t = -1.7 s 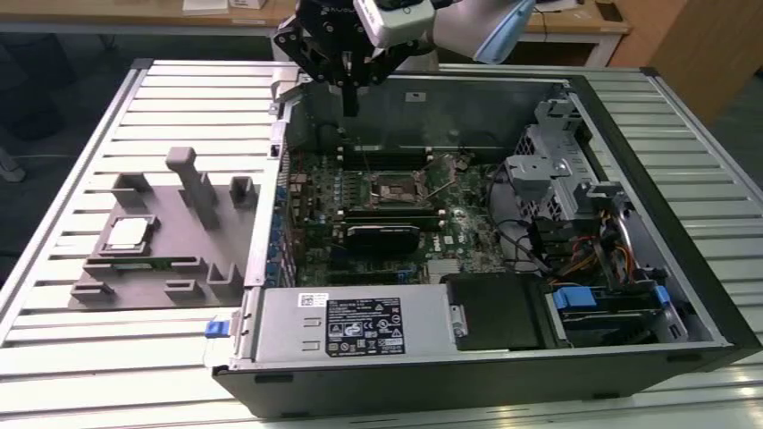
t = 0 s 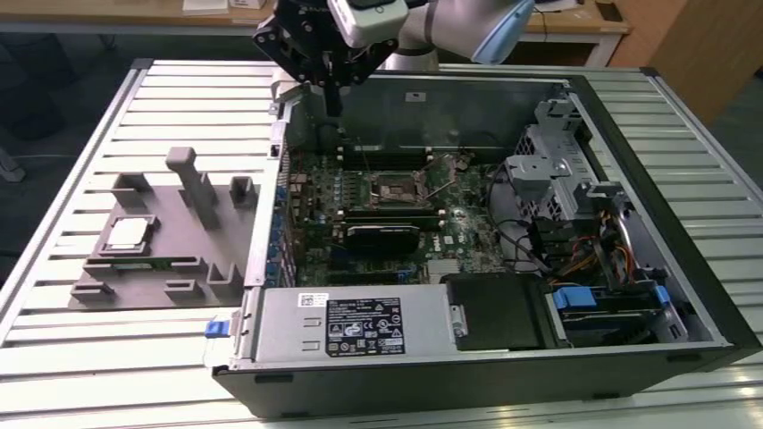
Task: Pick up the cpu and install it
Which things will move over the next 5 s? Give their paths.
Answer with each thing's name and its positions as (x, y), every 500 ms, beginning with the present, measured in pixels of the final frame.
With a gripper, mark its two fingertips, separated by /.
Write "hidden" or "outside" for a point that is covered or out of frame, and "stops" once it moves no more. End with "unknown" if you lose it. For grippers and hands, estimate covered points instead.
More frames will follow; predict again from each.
gripper: (336, 112)/(335, 112) (331, 112)/(330, 112) (327, 112)/(326, 112) (323, 112)/(322, 112) (318, 112)/(318, 112) (315, 112)/(314, 112) (311, 112)/(311, 111) (308, 111)/(307, 111) (306, 112)/(306, 111) (303, 112)/(303, 111) (299, 111)/(299, 111)

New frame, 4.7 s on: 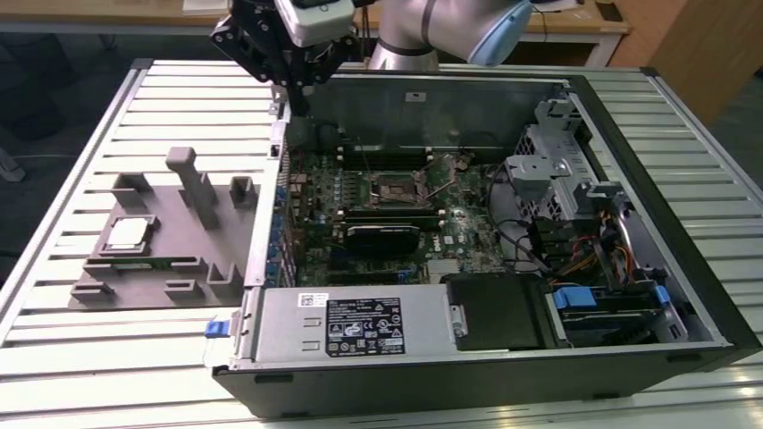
gripper: (302, 111)/(301, 111) (298, 111)/(297, 111) (294, 111)/(293, 111) (291, 112)/(290, 111) (288, 111)/(287, 111) (284, 111)/(283, 111) (279, 112)/(278, 112) (272, 112)/(272, 111) (266, 112)/(266, 111) (260, 112)/(259, 112) (254, 112)/(253, 111)

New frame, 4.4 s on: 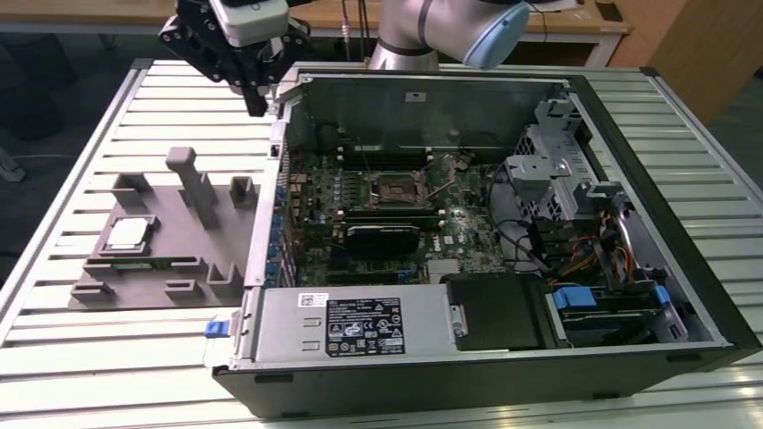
gripper: (261, 112)/(260, 112) (255, 112)/(254, 111) (249, 111)/(249, 111) (244, 111)/(243, 111) (238, 111)/(237, 111) (233, 111)/(232, 111) (228, 111)/(227, 111) (223, 112)/(222, 112) (217, 112)/(217, 112) (212, 112)/(211, 112) (205, 112)/(205, 112)

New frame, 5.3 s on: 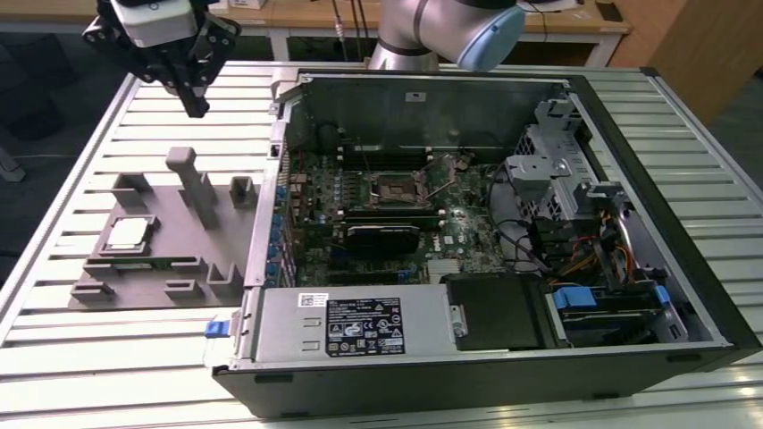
gripper: (202, 112)/(201, 112) (194, 113)/(194, 113) (189, 116)/(188, 116) (185, 118)/(184, 118) (182, 120)/(181, 120) (179, 122)/(179, 122) (176, 123)/(176, 123) (174, 125)/(173, 125) (170, 127)/(170, 127) (166, 132)/(166, 132) (163, 135)/(162, 135)

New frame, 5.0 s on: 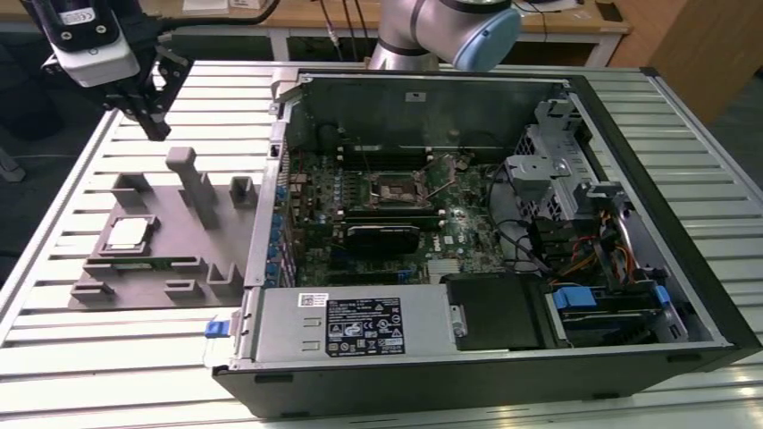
gripper: (163, 135)/(162, 135) (159, 138)/(159, 138) (156, 141)/(155, 141) (154, 144)/(153, 144) (152, 147)/(151, 147) (150, 149)/(149, 149) (148, 150)/(148, 150) (148, 152)/(147, 152) (147, 153)/(147, 153) stops

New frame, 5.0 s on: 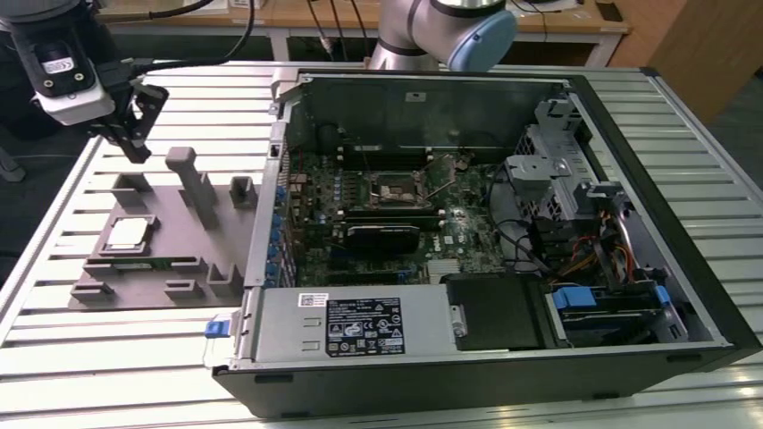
gripper: (144, 158)/(143, 158) (140, 160)/(140, 160) (137, 162)/(136, 162) (136, 162)/(136, 162) (135, 162)/(134, 162) (132, 163)/(132, 163) (129, 165)/(128, 165) (126, 168)/(126, 168) (125, 171)/(124, 171) stops

